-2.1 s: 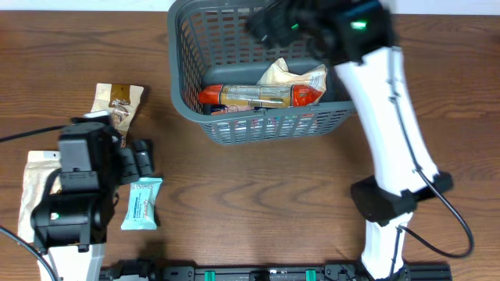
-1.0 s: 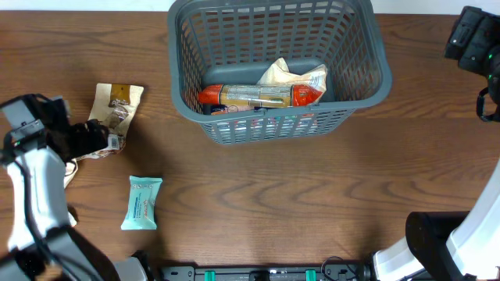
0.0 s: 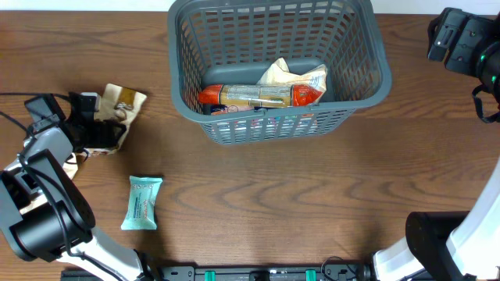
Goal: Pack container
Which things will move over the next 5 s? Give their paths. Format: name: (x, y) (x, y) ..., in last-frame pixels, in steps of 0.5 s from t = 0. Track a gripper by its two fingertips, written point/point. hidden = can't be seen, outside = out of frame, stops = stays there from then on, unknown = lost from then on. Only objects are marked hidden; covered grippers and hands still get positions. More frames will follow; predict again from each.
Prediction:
cream and brown snack pouch: (114, 119) (106, 117) (99, 112) (97, 108) (97, 108) (97, 108) (98, 108) (99, 108) (97, 108) (93, 110) (90, 110)
robot's left gripper: (95, 128)/(115, 129) (101, 123)/(101, 123) (71, 96)/(72, 96) (43, 64)/(44, 64) (40, 75)/(66, 79) (46, 110)/(88, 104) (62, 130)/(97, 116) (84, 126)/(117, 115) (87, 123)/(107, 116) (95, 117)/(96, 117) (95, 117)/(95, 117)

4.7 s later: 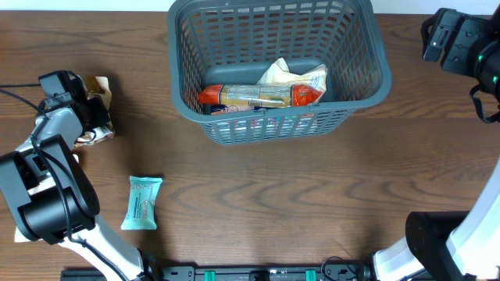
cream and brown snack pouch: (92, 110) (89, 110) (70, 87) (82, 45) (140, 41) (211, 63) (267, 81) stops
robot's left gripper: (95, 117)/(96, 117) (95, 121)/(96, 121) (66, 91)/(67, 90) (62, 27)/(63, 27) (196, 30)/(197, 31) (251, 49)/(251, 50) (237, 27)/(251, 53) (72, 19)/(106, 20) (21, 151)/(57, 138) (45, 178)/(78, 181) (9, 206)/(44, 201)

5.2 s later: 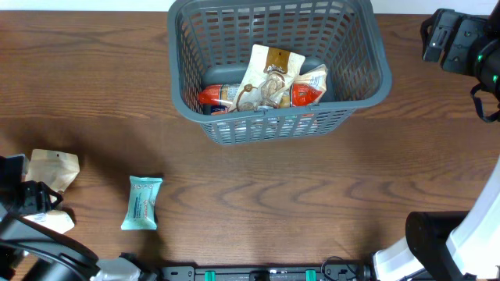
cream snack pouch with plain back: (45, 195) (45, 195) (44, 193) (41, 190) (43, 184) (45, 164) (26, 124) (17, 74) (54, 33) (119, 33) (184, 33)
robot's left gripper: (14, 207)/(47, 201) (28, 208)/(57, 202) (34, 208)/(59, 203) (42, 201)/(44, 200) (47, 192)/(49, 192) (48, 173)/(51, 172) (26, 130)/(28, 130) outside (66, 7)/(68, 8) outside (249, 23)/(251, 24)

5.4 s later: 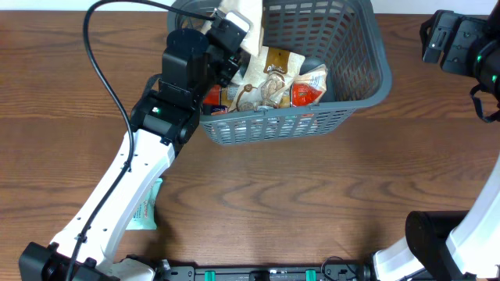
cream snack pouch with plain back: (236, 33) (240, 46) (244, 60) (248, 73) stops
light teal packet: (142, 203) (142, 203) (142, 203) (142, 203) (142, 203) (142, 203) (141, 202) (138, 200) (135, 198) (112, 90) hidden
robot's left gripper: (222, 30)/(225, 32) (193, 15)/(222, 38) (133, 0)/(161, 5) (47, 125)/(75, 116) (105, 195)/(134, 186) (103, 186)/(137, 184) (111, 200)/(143, 199) (133, 203)/(135, 203) (131, 193)/(132, 193) (89, 98)/(90, 98) outside
robot's right gripper: (442, 29)/outside (439, 29)/outside (438, 29)/outside (438, 29)/outside (434, 29)/outside (421, 24)/(483, 31) (432, 23)/(495, 32) (459, 27)/(494, 32) (494, 31)/(498, 32) stops

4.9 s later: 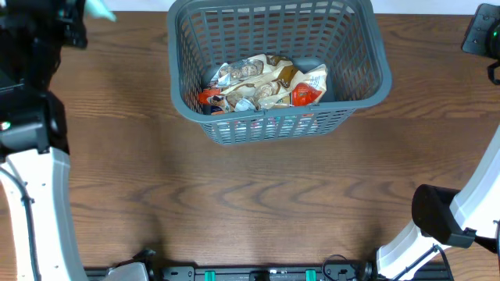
light teal packet: (94, 3) (233, 8) (330, 66) (328, 70) (325, 73) (323, 75) (322, 75) (320, 76) stops
robot's left gripper: outside outside (269, 27)/(291, 47) (173, 9)/(211, 20) (45, 55)/(93, 51) (36, 86)/(84, 79) (30, 79)/(78, 69) (31, 100)/(81, 88) (65, 143)/(109, 133) (90, 169)/(132, 159) (97, 175)/(137, 164)
robot's right gripper: (498, 30)/(498, 30) (490, 38)/(490, 38) (480, 37)/(481, 37) (455, 22)/outside (464, 34)/outside (495, 106)/outside (469, 249)/outside (426, 258)/(498, 273) (403, 273)/outside (377, 275)/(435, 279) (359, 272)/(412, 272)

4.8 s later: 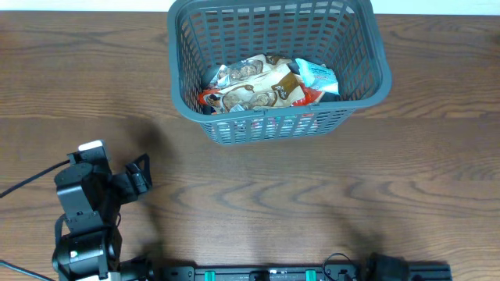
robot's right gripper: (362, 274)/(416, 276) (359, 270)/(411, 270) (358, 272)/(410, 271) (366, 261)/(422, 259) (387, 219)/(459, 211) (350, 172)/(404, 151) (328, 169)/(371, 146) (323, 174)/(361, 152) stops

